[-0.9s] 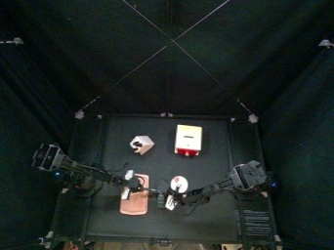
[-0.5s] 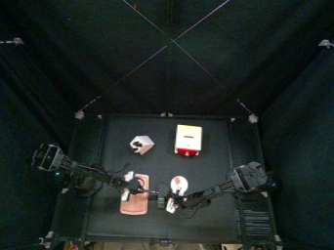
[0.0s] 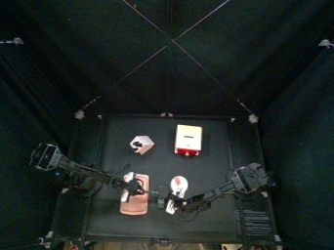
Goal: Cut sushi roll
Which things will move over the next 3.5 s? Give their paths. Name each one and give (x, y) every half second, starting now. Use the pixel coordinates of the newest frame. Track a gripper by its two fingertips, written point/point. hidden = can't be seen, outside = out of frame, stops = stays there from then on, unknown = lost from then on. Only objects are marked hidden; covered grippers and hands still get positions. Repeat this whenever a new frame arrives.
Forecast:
left gripper: (142, 189)/(141, 193) (140, 192)/(139, 196) (141, 193)/(140, 197) (141, 194)/(140, 198) stops

